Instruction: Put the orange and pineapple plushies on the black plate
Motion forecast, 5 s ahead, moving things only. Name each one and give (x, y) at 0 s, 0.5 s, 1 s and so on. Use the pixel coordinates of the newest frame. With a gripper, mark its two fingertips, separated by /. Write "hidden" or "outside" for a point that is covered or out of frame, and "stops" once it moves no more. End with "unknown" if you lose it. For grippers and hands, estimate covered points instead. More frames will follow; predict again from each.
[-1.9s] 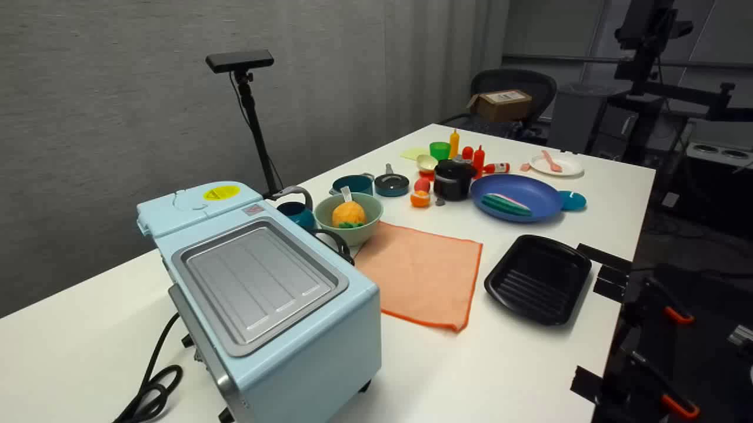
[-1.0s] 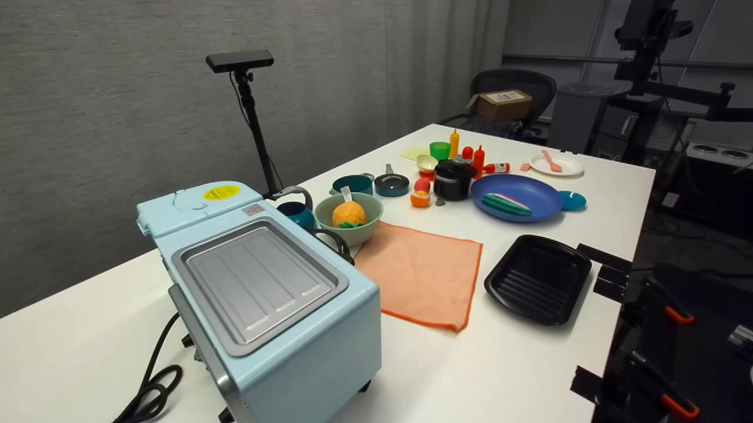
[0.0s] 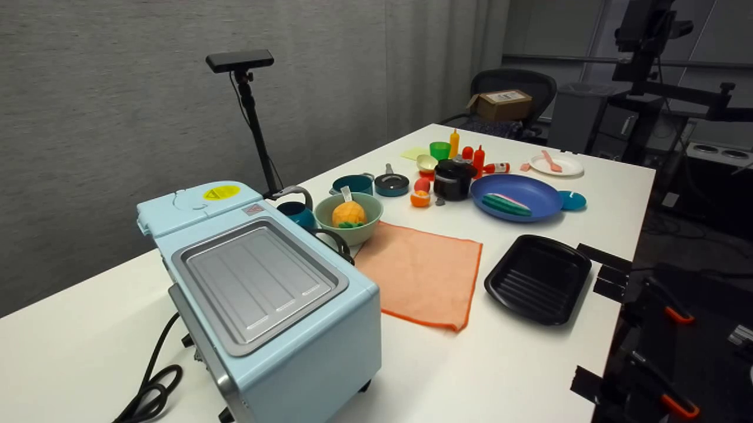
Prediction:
gripper: (638, 81)/(621, 81) (595, 92)/(572, 94) (560, 101)/(533, 106) (557, 101)/(530, 105) (557, 101)/(530, 105) (558, 108)/(531, 116) (538, 148)/(513, 161) (541, 167)/(518, 181) (537, 185)/(516, 201) (535, 186)/(513, 202) (521, 188)/(496, 200)

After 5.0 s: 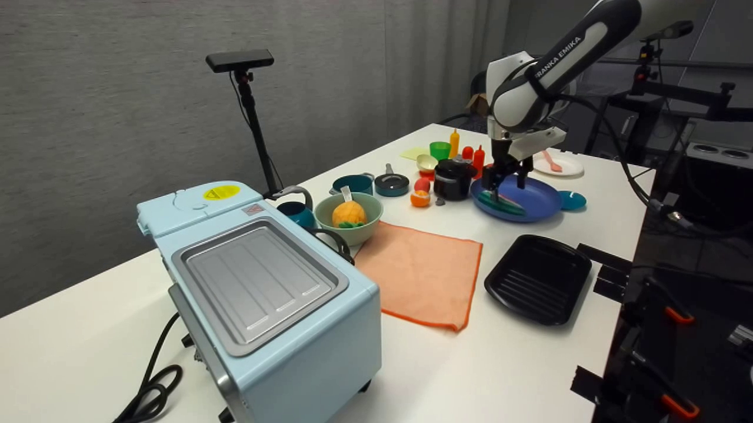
watermelon slice plushie: (501, 203) (501, 203) (506, 202) (504, 186) (515, 180) (522, 204) (532, 216) (542, 228) (552, 262) stops
gripper: (521, 188)/(496, 200) (519, 192)/(496, 202) (508, 199)/(499, 202) (502, 186)/(499, 187) (514, 178)/(512, 179) (524, 204)/(523, 205) (538, 224)/(538, 226) (544, 227)/(545, 230) (531, 213)/(537, 227) (493, 193)/(487, 211) (460, 163)/(446, 178)

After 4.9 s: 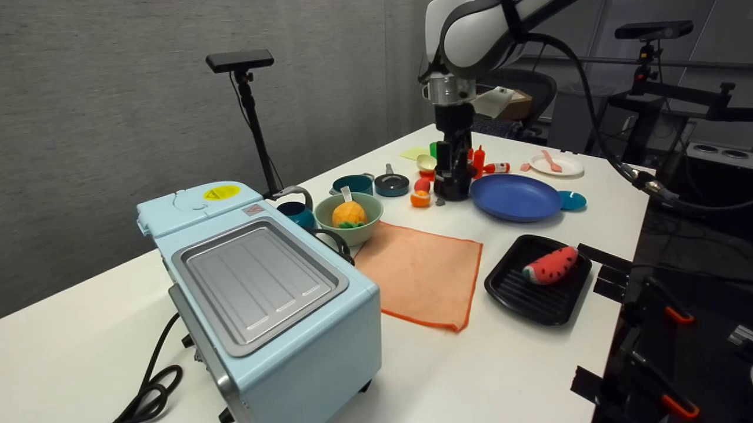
pineapple plushie: (348, 217) (348, 217) (348, 217) (348, 217) (348, 217) (348, 217) (350, 216) (351, 214) (352, 198) (378, 181) (396, 189)
gripper: (463, 170)/(451, 186) (460, 161)/(446, 176) (459, 162)/(445, 177) (422, 178)/(407, 192) (385, 188)/(368, 202) (371, 204)/(350, 217) (360, 202)/(343, 212) (358, 208)/(353, 211) (350, 184)/(349, 185) (370, 168)/(370, 169) (393, 178)/(394, 179)

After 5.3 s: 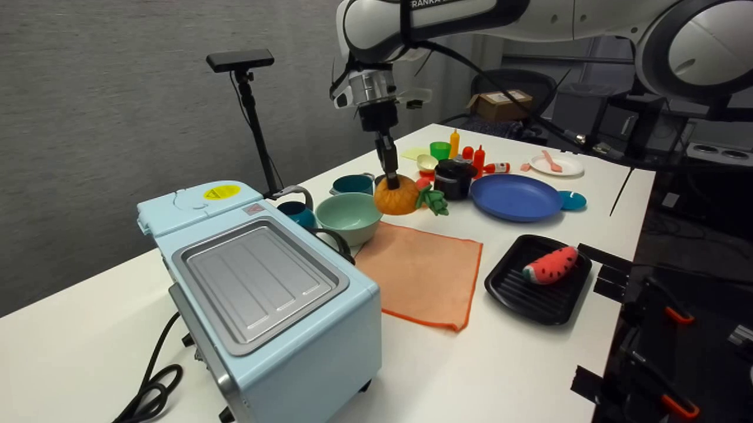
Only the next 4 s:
pineapple plushie: (405, 196) (406, 196) (444, 215) (485, 236) (522, 255) (551, 272) (557, 282) stops
gripper: (395, 187)/(395, 188) (395, 187)/(396, 187) (401, 212)/(401, 213) (448, 235)/(450, 235) (504, 257)/(506, 257) (528, 266)/(534, 267) (502, 246)/(527, 252) (461, 224)/(486, 241) (446, 216)/(450, 236)

